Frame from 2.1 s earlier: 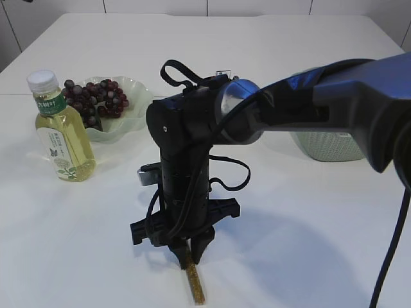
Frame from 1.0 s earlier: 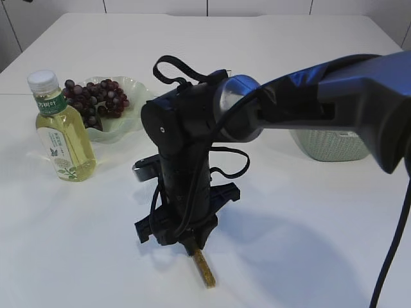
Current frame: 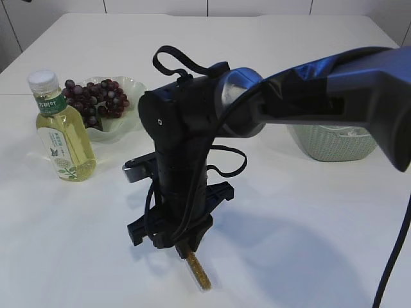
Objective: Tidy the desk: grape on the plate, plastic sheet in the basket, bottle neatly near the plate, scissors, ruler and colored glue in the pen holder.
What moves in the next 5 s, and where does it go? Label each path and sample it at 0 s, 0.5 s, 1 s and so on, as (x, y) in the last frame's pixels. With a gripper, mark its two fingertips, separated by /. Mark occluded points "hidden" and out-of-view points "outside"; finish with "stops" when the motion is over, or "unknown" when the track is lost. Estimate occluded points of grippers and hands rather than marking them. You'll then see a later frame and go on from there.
gold glitter glue tube: (187, 250) (190, 187) (193, 123) (207, 61) (231, 16) (237, 11) (229, 26) (222, 40) (222, 39) (219, 87) (220, 100)
robot's left gripper: outside outside outside outside outside (19, 1)/(39, 3) outside/(35, 2) outside/(29, 1) stops
robot's right gripper: (181, 253)/(190, 248) (170, 200)/(179, 196) (188, 142)/(197, 137) (197, 56)/(207, 52) (238, 5)/(248, 2) (229, 10)/(238, 7) (221, 17)/(229, 15) (221, 40)/(228, 39) (220, 41)/(227, 40) (216, 41)/(226, 39) (203, 45)/(216, 42)

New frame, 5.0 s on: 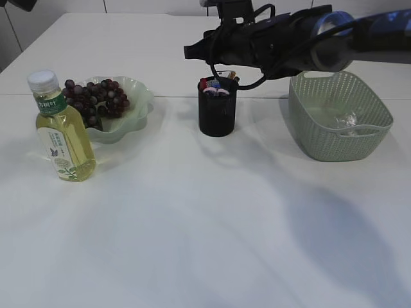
robot's left gripper: outside/(29, 1) outside/(29, 1) outside/(29, 1) outside/(31, 2) (21, 1)/(39, 5) outside outside stops
robot's right gripper: (203, 45)/(216, 42) (166, 7)/(178, 0) (179, 39)/(186, 26) (277, 79)/(286, 62) (316, 127)/(321, 109) (350, 154)/(358, 138) (360, 164)/(371, 149) outside outside outside outside

